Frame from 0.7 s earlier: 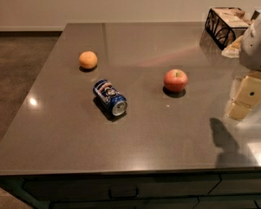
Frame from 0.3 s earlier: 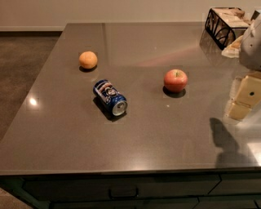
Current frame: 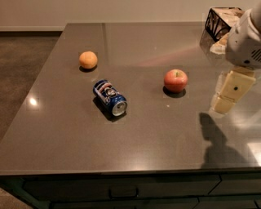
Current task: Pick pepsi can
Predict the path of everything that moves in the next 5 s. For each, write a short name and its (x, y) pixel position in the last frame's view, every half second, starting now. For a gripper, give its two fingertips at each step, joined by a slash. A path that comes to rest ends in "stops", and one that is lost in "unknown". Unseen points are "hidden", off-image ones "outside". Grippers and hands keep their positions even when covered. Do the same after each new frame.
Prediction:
blue Pepsi can: (110, 98) (110, 98) (110, 98) (110, 98) (110, 98) (110, 98) (110, 98) (110, 98) (109, 98) (108, 94) (108, 83)
robot gripper: (215, 116)/(212, 50) (181, 108)/(186, 49) (149, 101)/(162, 45) (117, 105)/(140, 50) (102, 110)/(131, 59) (97, 114)/(129, 68) (97, 116)/(128, 72) (97, 119)/(126, 79) (103, 115)/(123, 87) (107, 108)/(120, 88) (109, 96)/(119, 77)

